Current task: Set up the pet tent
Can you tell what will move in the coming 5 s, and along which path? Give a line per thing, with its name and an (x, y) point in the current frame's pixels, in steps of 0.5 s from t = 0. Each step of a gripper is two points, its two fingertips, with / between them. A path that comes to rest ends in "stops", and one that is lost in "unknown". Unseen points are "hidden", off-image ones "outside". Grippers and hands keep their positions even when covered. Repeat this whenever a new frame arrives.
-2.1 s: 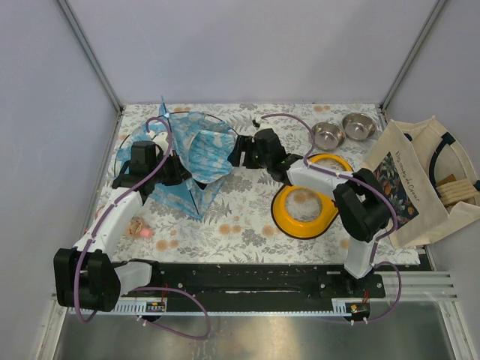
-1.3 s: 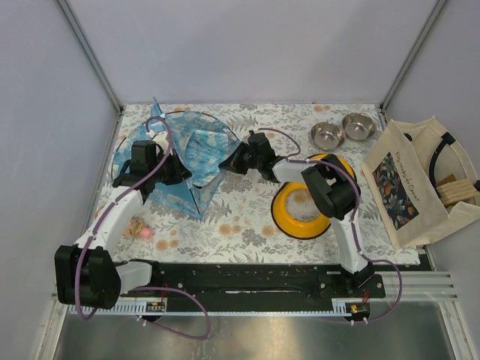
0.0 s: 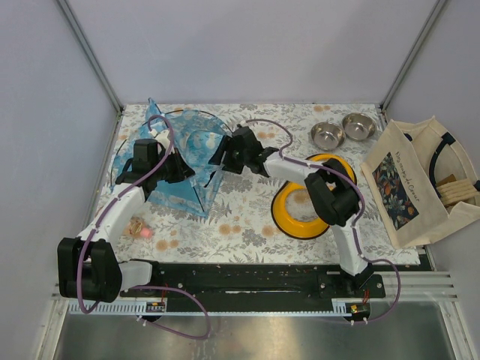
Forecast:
blue patterned pet tent: (172, 159) (172, 159) (170, 158) (172, 159) (176, 160) (202, 166) (214, 171) (218, 173) (222, 175) (218, 165) (215, 161)
blue patterned cushion: (192, 156) (192, 156) (190, 156) (190, 156) (192, 157) (214, 165) (225, 173) (228, 176) (231, 179) (227, 174) (223, 172)
robot's left gripper: (194, 173)/(194, 173) (194, 173)/(194, 173) (194, 172)/(194, 172) (197, 172)/(198, 172) (202, 176)/(203, 176) (217, 185)/(217, 185) (224, 194)/(225, 194) (226, 197)/(226, 197) (226, 201)/(226, 201) (195, 179)/(211, 186) (203, 181)/(205, 181)
robot's right gripper: (209, 163)/(222, 168) (214, 145)/(229, 148) (213, 143)/(213, 143) (199, 146)/(199, 146) (210, 149)/(224, 156) (233, 153)/(235, 154) (246, 166)/(246, 167) (229, 161)/(236, 168) (246, 165)/(257, 170) (246, 180)/(258, 179) (219, 182)/(224, 181)

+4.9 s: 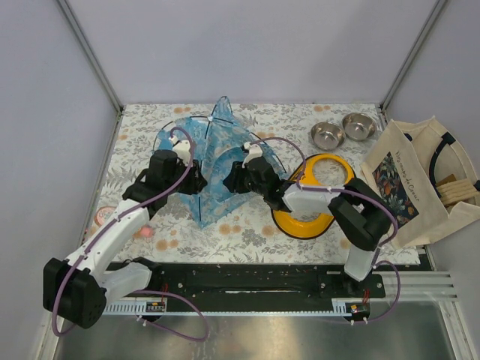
blue patterned pet tent: (216, 161) (212, 161) (210, 161) (210, 161) (208, 161) (206, 162) (210, 164) (213, 162) (213, 162) (212, 161) (194, 151)
blue patterned cushion: (223, 173) (220, 172) (218, 172) (218, 171) (217, 169) (216, 170) (219, 170) (222, 170) (222, 169) (221, 168) (205, 157)
robot's left gripper: (201, 181)/(206, 182) (207, 182)/(207, 182) (209, 183)/(209, 183) (207, 181)/(209, 181) (208, 182)/(210, 182) (212, 185)/(212, 185) (216, 185)/(216, 186) (218, 184)/(218, 184) (218, 184)/(219, 184) (218, 182)/(218, 182) (197, 169)/(197, 169)
robot's right gripper: (224, 182)/(230, 181) (212, 196)/(215, 196) (205, 202)/(208, 202) (232, 183)/(246, 185) (256, 166)/(264, 167) (248, 161)/(248, 161) (251, 160)/(262, 164) (267, 161)/(271, 163) (262, 166)/(262, 166) (260, 166)/(264, 167) (253, 151)/(271, 157)

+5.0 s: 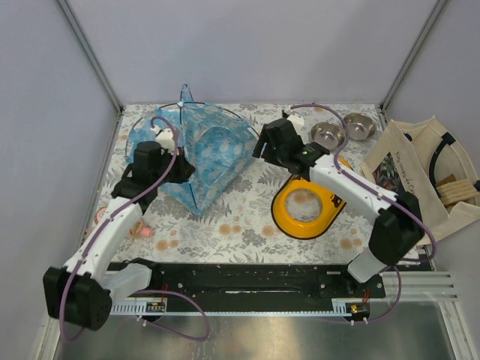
blue patterned pet tent: (192, 150) (207, 152) (207, 150) (187, 144) stops
blue patterned cushion: (204, 156) (211, 163) (209, 163) (193, 155) stops
yellow double bowl holder: (313, 196) (313, 196) (313, 196) (313, 196) (310, 195) (291, 185) (280, 179) (278, 183) stops
steel bowl: (327, 136) (327, 136) (327, 136) (327, 136) (326, 135) (322, 128) (319, 124) stops
robot's left gripper: (194, 168)/(195, 168) (185, 163)/(185, 163) (170, 156)/(170, 156) (136, 152)/(164, 152) (127, 192)/(153, 181) (128, 197)/(154, 185) (132, 196)/(157, 184) (134, 193)/(159, 181) (139, 182)/(164, 172) (162, 169)/(184, 166) (166, 162)/(188, 159)
robot's right gripper: (255, 151)/(273, 157) (266, 166)/(285, 171) (266, 168)/(284, 173) (280, 180)/(301, 186) (279, 199)/(282, 199) (262, 207)/(262, 207) (256, 209)/(256, 209) (252, 200)/(265, 203) (292, 149)/(310, 157) (313, 127)/(324, 141) (315, 134)/(318, 147)

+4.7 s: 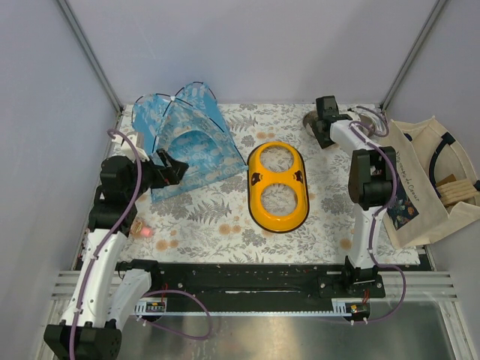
steel bowl: (319, 124) (319, 124) (313, 122) (305, 123) (286, 188) (280, 196) (285, 201) stops
robot's right gripper: (315, 129)/(322, 142) (314, 132)/(315, 143) (310, 139)/(310, 139) (311, 140)/(311, 140) (299, 199)/(299, 199) (289, 203)/(295, 206) (293, 193)/(311, 199) (310, 144)/(327, 146) (335, 120)/(351, 116) (341, 129)/(356, 120) (343, 137)/(356, 127)

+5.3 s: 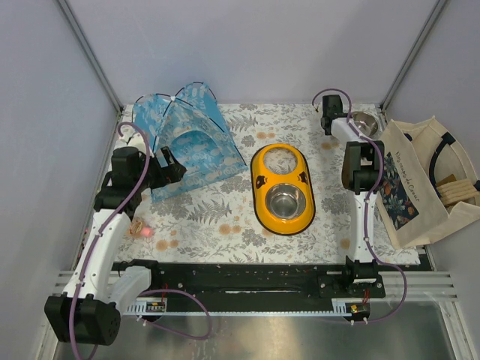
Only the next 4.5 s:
steel bowl: (362, 124) (365, 123) hidden (299, 160) (287, 159) (282, 160) stops
robot's left gripper: (161, 174)/(184, 168) (160, 175)/(184, 169) (157, 171)/(181, 166) (158, 170)/(182, 165) (159, 171)/(183, 166) (160, 171)/(183, 166) (159, 172)/(182, 167) (154, 186)/(177, 178) (144, 210)/(168, 203) (127, 224)/(154, 220)
robot's right gripper: (349, 133)/(353, 129) (350, 131)/(350, 131) (318, 104)/(318, 104) (290, 155)/(290, 155) (277, 157)/(277, 157) (266, 165)/(266, 165) (261, 170)/(280, 161) (281, 176)/(308, 173) (332, 194)/(359, 200) (375, 204)/(401, 209)

